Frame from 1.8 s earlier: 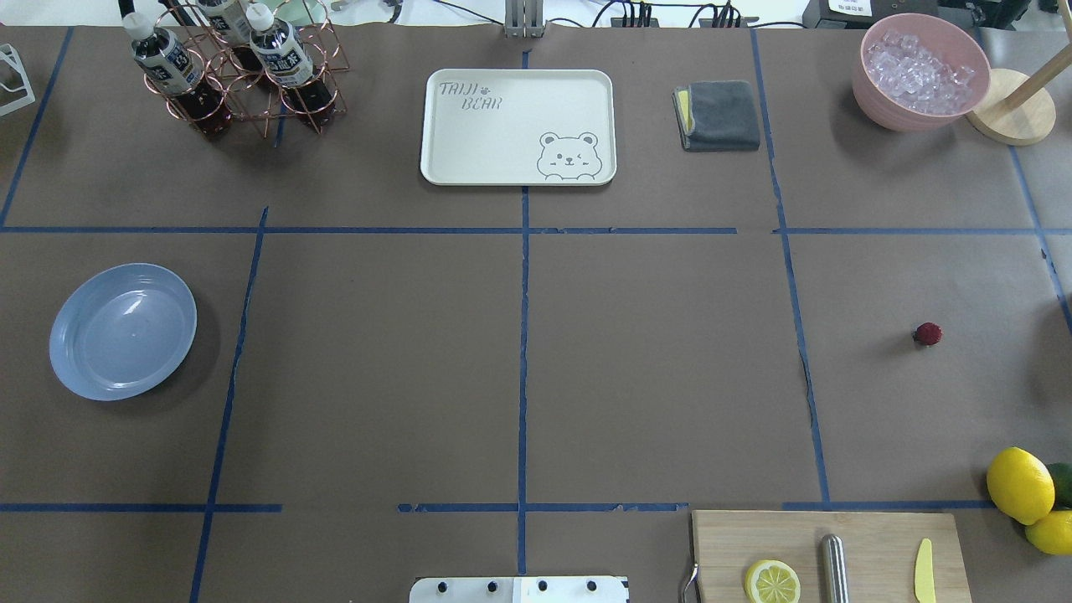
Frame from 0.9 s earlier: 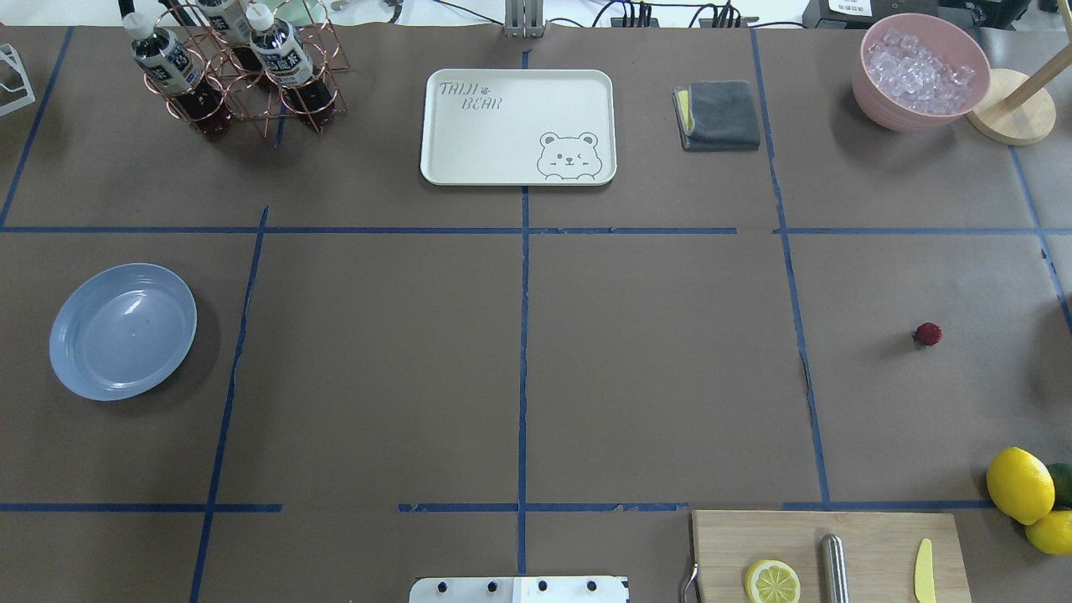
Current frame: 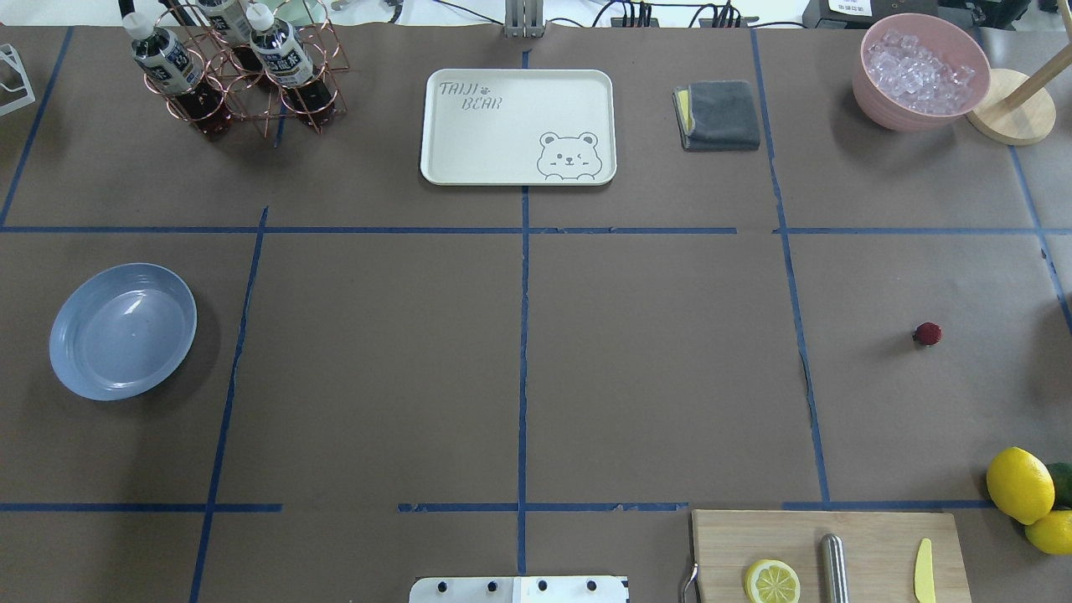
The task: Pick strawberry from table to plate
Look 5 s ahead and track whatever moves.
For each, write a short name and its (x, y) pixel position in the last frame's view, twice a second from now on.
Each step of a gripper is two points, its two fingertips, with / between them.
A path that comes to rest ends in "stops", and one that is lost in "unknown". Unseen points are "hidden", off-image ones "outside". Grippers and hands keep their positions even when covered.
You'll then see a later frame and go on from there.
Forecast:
blue plate: (122, 332) (122, 332) (122, 332) (122, 332) (125, 331) (149, 325) (296, 295) (457, 344) (534, 364) stops
robot's left gripper: outside (4, 305)/(45, 327) (45, 304)/(86, 322) (57, 308)/(87, 321) (68, 312)/(93, 323) (105, 298)/(111, 300) (254, 295)/(257, 295) (429, 357)/(432, 356) (473, 370)/(476, 369) stops

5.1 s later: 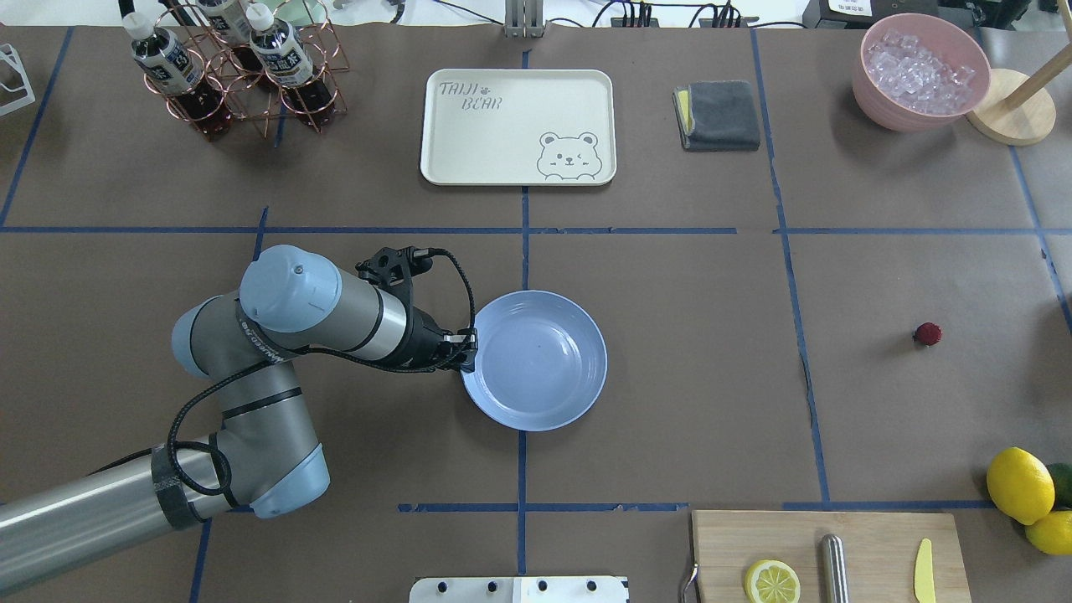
red strawberry: (928, 333) (928, 333) (928, 333) (928, 333) (928, 333) hidden hidden hidden (690, 318) hidden hidden
robot's left gripper: (466, 365)/(470, 365) (439, 345)/(475, 336) (422, 335)/(459, 325) (420, 334)/(458, 323) (420, 333)/(459, 323) (420, 333)/(459, 323) (420, 332)/(459, 322) (417, 327)/(457, 315) (358, 306)/(397, 299) (249, 295)/(288, 298) (201, 289)/(239, 295)
robot's right gripper: outside (1044, 309)/outside (941, 329)/(1004, 326) (896, 332)/(956, 330) (902, 336)/(960, 335) (908, 338)/(953, 337) (911, 334)/(931, 333) (823, 309)/(844, 312) (638, 330)/(661, 336) (529, 358)/(551, 364) (514, 358)/(535, 365)

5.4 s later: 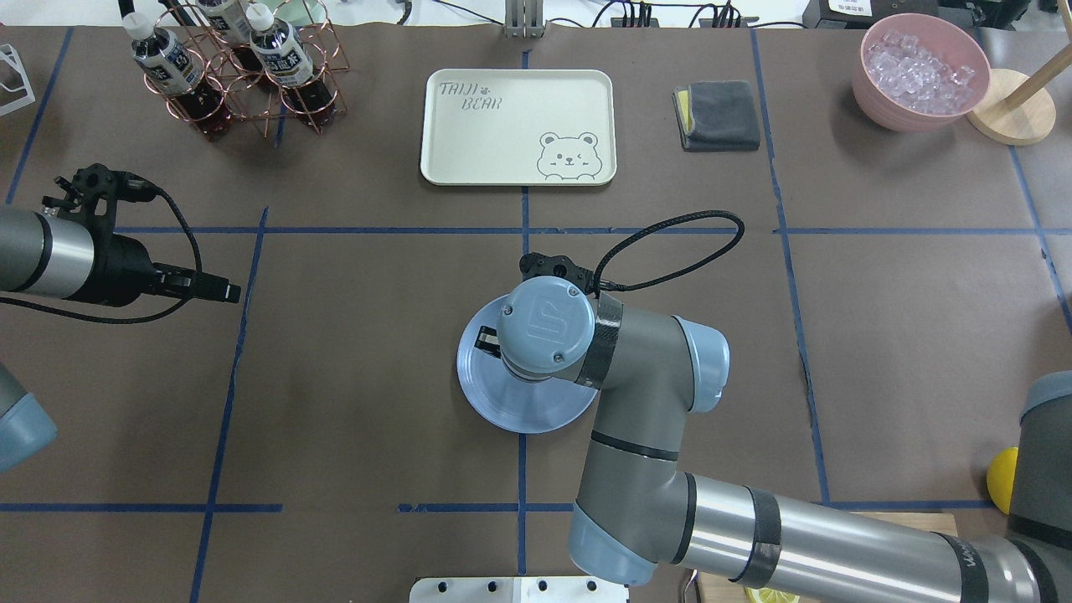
robot's left gripper: (199, 288)/(238, 294) (199, 287)/(239, 293) (199, 287)/(239, 293) (199, 287)/(239, 293) (199, 287)/(239, 293) (200, 287)/(241, 293) (176, 289)/(216, 298) (47, 262)/(88, 281) outside outside outside
robot's right gripper: (516, 359)/(536, 365) (520, 360)/(540, 366) (521, 360)/(541, 367) (516, 360)/(536, 366) (516, 360)/(536, 366) (507, 358)/(547, 369) (525, 337)/(587, 356) (674, 322)/(741, 330) (864, 280)/(933, 272) (1056, 232)/outside outside

